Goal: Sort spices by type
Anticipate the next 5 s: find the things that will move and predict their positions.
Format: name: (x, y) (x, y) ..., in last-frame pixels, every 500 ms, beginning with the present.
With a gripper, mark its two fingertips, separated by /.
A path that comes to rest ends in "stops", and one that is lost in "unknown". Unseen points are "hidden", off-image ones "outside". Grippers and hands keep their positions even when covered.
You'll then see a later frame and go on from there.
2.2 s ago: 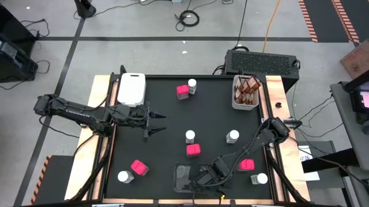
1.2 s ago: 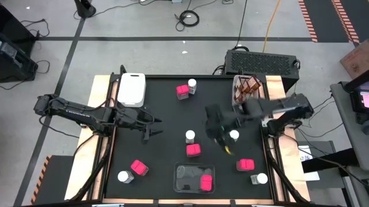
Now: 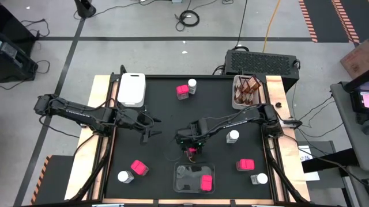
right gripper: (189, 144)/(194, 156) (189, 144)/(194, 158) (189, 145)/(194, 158) (189, 147)/(195, 159) (190, 147)/(195, 158) (190, 148)/(196, 158) (191, 148)/(196, 158) (191, 148)/(197, 158) (191, 148)/(196, 158) (190, 155)/(195, 164) (189, 166)/(194, 176)

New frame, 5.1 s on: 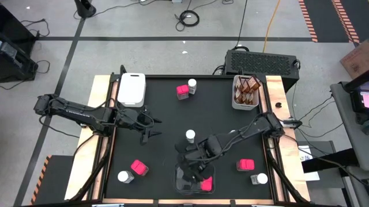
right gripper: (189, 168)/(194, 178) (189, 170)/(196, 180) (190, 172)/(197, 181) (191, 174)/(198, 182) (191, 174)/(199, 183) (192, 174)/(199, 183) (192, 174)/(199, 183) (191, 175)/(199, 183) (191, 175)/(198, 184) (192, 175)/(199, 184) (191, 175)/(201, 186)

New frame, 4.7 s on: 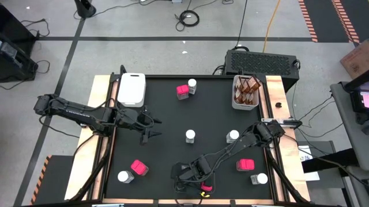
right gripper: (192, 175)/(199, 185) (198, 172)/(208, 183) (214, 166)/(224, 177) (230, 160)/(240, 170) (237, 158)/(247, 169) (238, 159)/(249, 170) (239, 160)/(250, 169) (239, 160)/(250, 169) (240, 161)/(249, 169) (240, 161)/(248, 169) (235, 161)/(243, 169)

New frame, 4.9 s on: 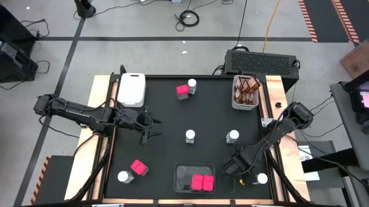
right gripper: (237, 161)/(245, 169) (228, 161)/(236, 170) (217, 159)/(224, 168) (203, 165)/(211, 175) (190, 172)/(197, 182) (183, 174)/(190, 185) (184, 172)/(191, 182) (186, 170)/(193, 179) (187, 171)/(193, 180) (186, 173)/(193, 183) (185, 175)/(191, 185)

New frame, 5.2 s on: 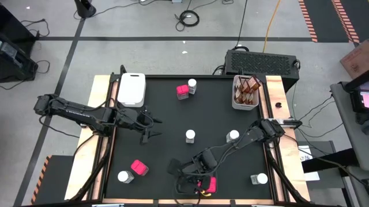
pink-lidded spice jar: (140, 168) (140, 168) (140, 168) (140, 168) (140, 168) (140, 168) (140, 168) hidden hidden hidden (160, 148)
left gripper: (163, 122)/(163, 133) (163, 123)/(162, 134) (163, 123)/(162, 134) (163, 123)/(162, 134) (156, 126)/(155, 137) (147, 152)/(134, 162) (148, 163)/(134, 173) (146, 163)/(134, 173) (145, 164)/(135, 172) (147, 162)/(138, 170) (161, 147)/(155, 156)
right gripper: (184, 176)/(190, 186) (185, 178)/(191, 187) (185, 178)/(191, 187) (184, 177)/(193, 188) (187, 171)/(195, 183) (204, 164)/(213, 175) (213, 160)/(222, 171) (213, 160)/(222, 171) (213, 160)/(222, 171) (213, 160)/(222, 171) (216, 156)/(225, 168)

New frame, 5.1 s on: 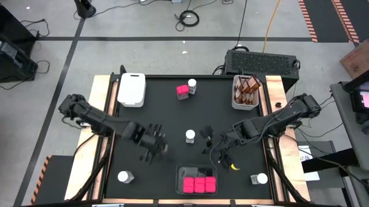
pink-lidded spice jar: (160, 148) (174, 122) (182, 120) (185, 121) stops
left gripper: (165, 143)/(159, 153) (176, 116)/(173, 127) (183, 115)/(183, 126) (184, 115)/(184, 126) (176, 110)/(176, 121) (167, 106)/(168, 117) (161, 103)/(164, 115) stops
right gripper: (217, 155)/(225, 167) (220, 143)/(227, 155) (224, 132)/(231, 145) (226, 131)/(232, 143) (216, 125)/(221, 138) (206, 120)/(210, 133) (196, 116)/(199, 129) (185, 114)/(189, 128) stops

